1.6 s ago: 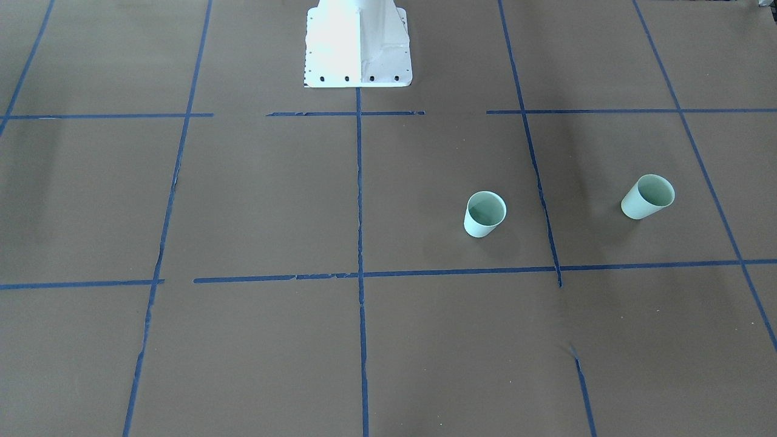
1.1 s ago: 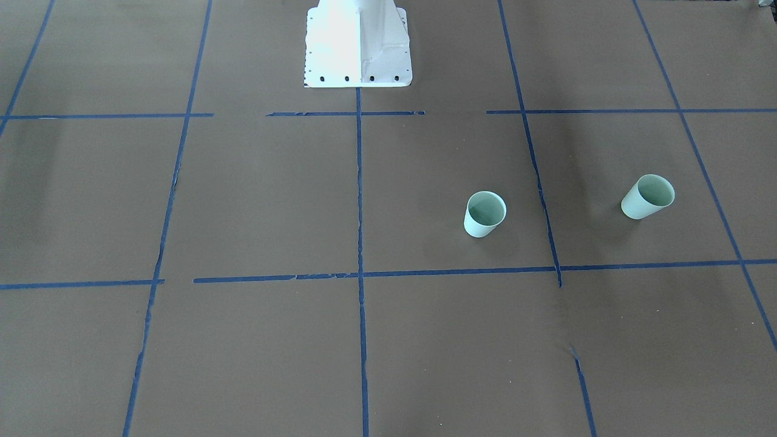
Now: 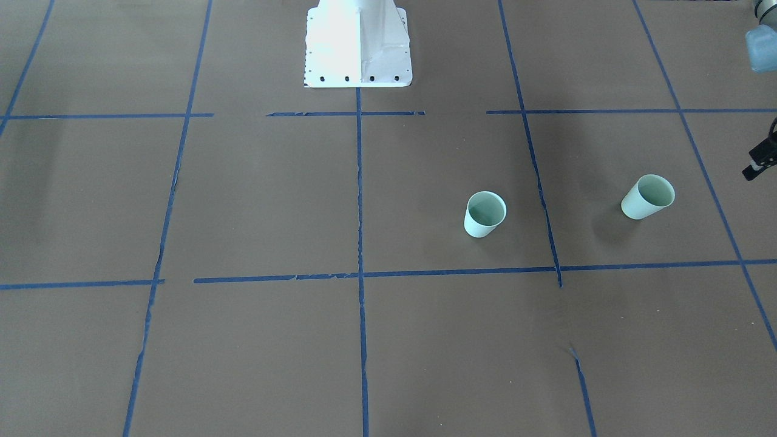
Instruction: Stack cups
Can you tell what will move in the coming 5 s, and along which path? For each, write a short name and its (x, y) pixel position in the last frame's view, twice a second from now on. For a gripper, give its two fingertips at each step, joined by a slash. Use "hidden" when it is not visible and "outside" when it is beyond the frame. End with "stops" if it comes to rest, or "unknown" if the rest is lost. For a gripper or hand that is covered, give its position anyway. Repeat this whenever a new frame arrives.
mint green cup: (647, 197) (647, 197) (647, 197) (647, 197) (647, 197) (647, 197) (647, 193) (645, 180) (625, 175) (574, 186) (522, 196)
robot's left gripper: outside/(749, 177) (730, 186)/(690, 187) (709, 192)/(670, 192) (694, 194)/(656, 194) (683, 195)/(646, 195) (668, 199)/(653, 198) (658, 187)/(656, 187) (659, 169)/(658, 169) (630, 178)/(628, 178) (535, 182)/(534, 182) (519, 198)/(518, 198)

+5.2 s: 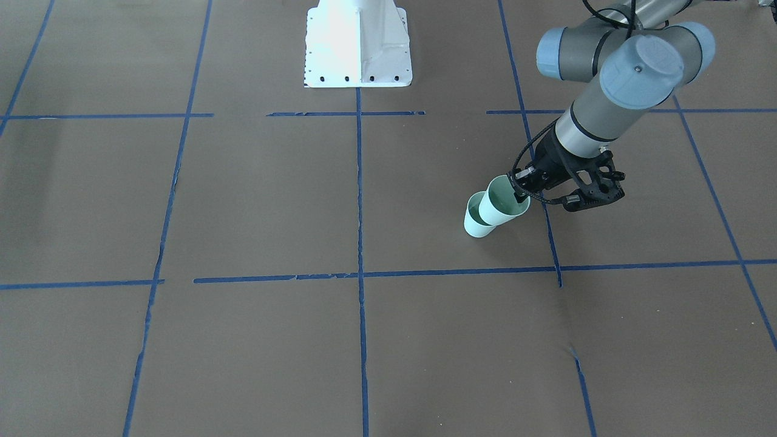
mint green cup: (504, 200) (499, 204) (493, 207) stops
robot's left gripper: (518, 200)/(517, 200) (514, 198)/(512, 198) (512, 196)/(507, 196) (531, 188)/(498, 192) (630, 205)/(583, 204) outside/(727, 198) outside outside stops

